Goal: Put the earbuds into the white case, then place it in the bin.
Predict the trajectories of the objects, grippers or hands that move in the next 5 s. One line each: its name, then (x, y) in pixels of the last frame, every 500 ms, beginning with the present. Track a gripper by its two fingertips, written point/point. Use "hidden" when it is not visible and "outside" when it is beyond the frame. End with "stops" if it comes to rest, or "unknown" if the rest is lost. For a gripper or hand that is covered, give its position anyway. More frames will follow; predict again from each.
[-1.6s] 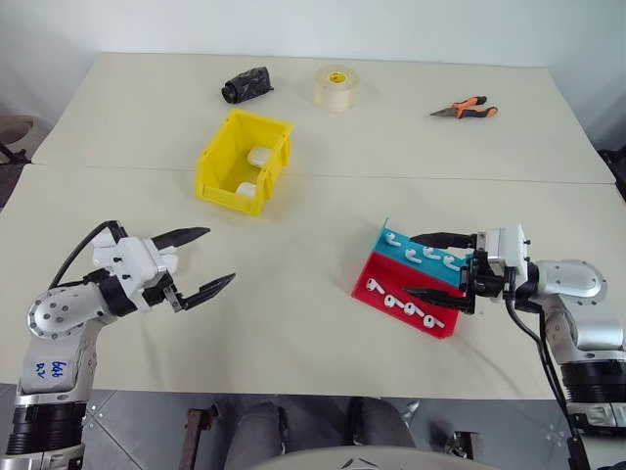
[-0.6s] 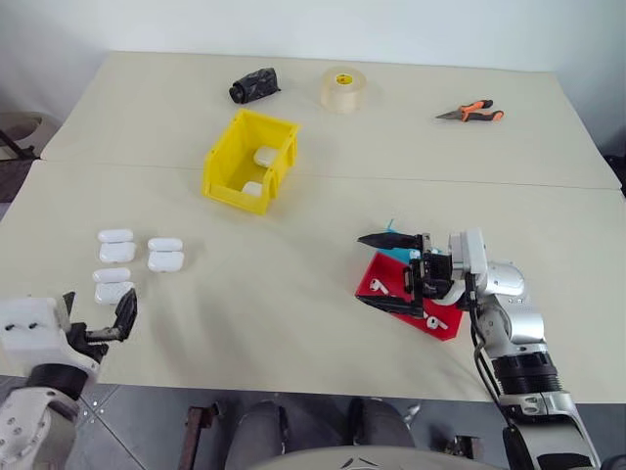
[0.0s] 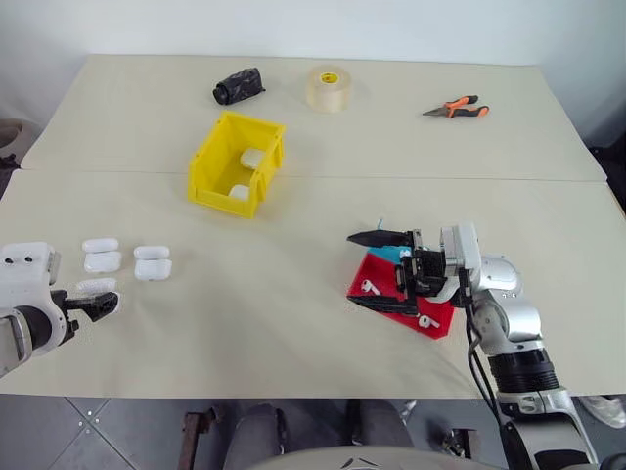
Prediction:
white earbud case: (99, 296) (96, 297) (94, 299) (115, 293) (231, 260) (345, 285) (351, 293) (363, 294) (365, 293) stops
red and blue tray: (409, 281) (407, 280) (404, 279) (403, 279) (412, 281) (416, 283) (416, 282) (420, 283) (421, 280) stops
left gripper: (68, 294)/(118, 298) (74, 296)/(123, 299) (77, 301)/(126, 302) (98, 297)/(143, 301) (218, 249)/(251, 281) (339, 261)/(359, 313) (347, 268)/(364, 322) (359, 270)/(375, 323) (361, 269)/(377, 322) stops
right gripper: (346, 238)/(346, 297) (347, 241)/(345, 300) (347, 244)/(344, 302) (354, 243)/(349, 300) (405, 249)/(394, 301) (507, 281)/(485, 329) (484, 303)/(460, 340) (451, 312)/(429, 337) (449, 311)/(432, 331) (448, 309)/(435, 326) (446, 308)/(437, 321)

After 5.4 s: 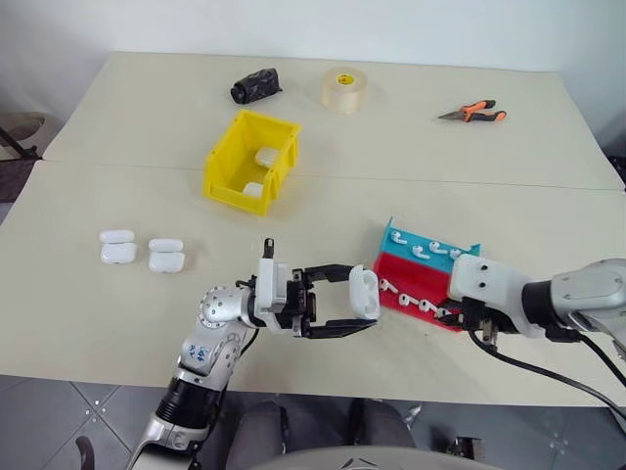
white earbud case: (364, 293) (343, 271) (354, 267) (356, 267) (356, 265) (353, 266) (342, 266) (348, 274) (360, 279) (365, 276) (366, 276)
white earbud: (445, 314) (422, 247) (372, 243) (365, 242) (366, 248) (361, 252) (348, 257) (354, 264) (366, 269) (371, 265) (371, 265)
left gripper: (361, 268)/(378, 321) (337, 255)/(357, 301) (350, 251)/(365, 296) (352, 250)/(368, 297) (352, 249)/(366, 295) (349, 251)/(363, 296) (337, 251)/(354, 295) (343, 256)/(361, 304) (356, 259)/(372, 307) (361, 257)/(378, 305) (361, 257)/(378, 305)
right gripper: (440, 305)/(437, 318) (420, 237)/(412, 253) (370, 232)/(361, 249) (364, 231)/(355, 246) (366, 236)/(356, 252) (377, 236)/(364, 261) (432, 246)/(411, 291) (507, 258)/(485, 302) (462, 220)/(443, 255) (464, 233)/(451, 263) (458, 238)/(449, 260)

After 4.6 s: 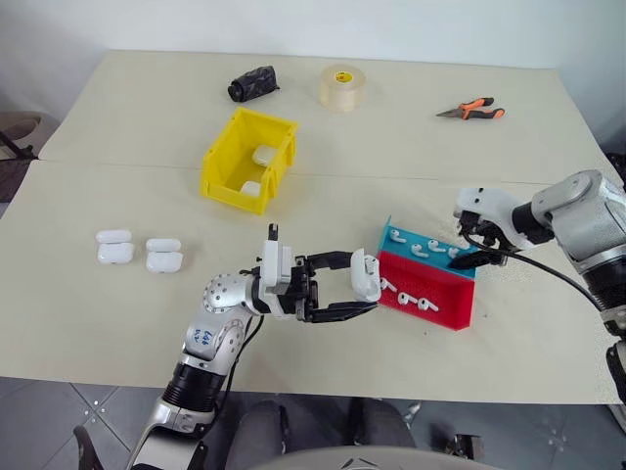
white earbud case: (366, 276) (366, 276) (365, 274) (361, 259) (360, 240) (363, 239) (362, 240) (355, 252) (341, 256) (296, 223) (246, 188)
white earbud: (371, 265) (371, 265) (370, 263) (366, 248) (366, 230) (369, 230) (369, 230) hidden hidden hidden hidden
white earbud: (456, 255) (455, 252) (451, 246) (430, 226) (398, 212) (379, 235) (374, 248) hidden hidden hidden hidden
left gripper: (361, 257)/(378, 305) (361, 257)/(378, 305) (360, 254)/(377, 302) (356, 242)/(373, 287) (355, 227)/(373, 266) (358, 229)/(376, 267) (357, 228)/(375, 267) (354, 236)/(364, 275) (341, 238)/(348, 274) (288, 213)/(310, 237) (234, 188)/(263, 197)
right gripper: (461, 235)/(448, 265) (457, 239)/(449, 259) (451, 238)/(446, 250) (429, 218)/(424, 231) (398, 207)/(388, 219) (381, 229)/(371, 240) (375, 240)/(369, 256) (356, 242)/(353, 252) (349, 241)/(346, 250) (389, 226)/(377, 254) (421, 213)/(395, 260)

